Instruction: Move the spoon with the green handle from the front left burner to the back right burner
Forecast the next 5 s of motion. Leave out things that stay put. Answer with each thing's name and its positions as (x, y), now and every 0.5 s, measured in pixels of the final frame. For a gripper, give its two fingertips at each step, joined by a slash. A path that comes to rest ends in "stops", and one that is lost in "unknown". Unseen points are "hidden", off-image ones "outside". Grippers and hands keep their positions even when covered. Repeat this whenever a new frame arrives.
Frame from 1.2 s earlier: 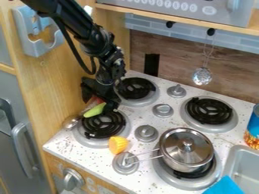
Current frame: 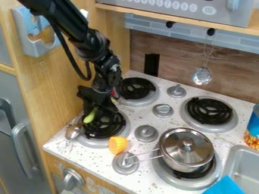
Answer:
spoon with green handle: (91, 117) (106, 108) (122, 104) (137, 107) (155, 101) (174, 95) (194, 90) (201, 96) (207, 103) (211, 112) (210, 115)
black robot gripper: (87, 115)/(98, 118) (102, 106)/(113, 109) (120, 102)/(130, 105) (134, 105)/(144, 107) (150, 100)/(158, 105) (168, 95)/(173, 100) (186, 91)/(189, 96) (191, 96)/(194, 102) (197, 103)/(199, 109) (203, 110)/(205, 118) (206, 108)/(208, 118)

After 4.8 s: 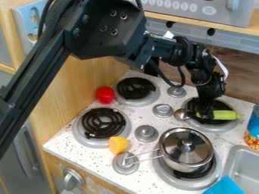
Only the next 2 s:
black robot gripper: (204, 111)/(206, 121) (207, 105)/(211, 114) (200, 107)/(208, 117) (195, 108)/(206, 119) (195, 108)/(206, 119)

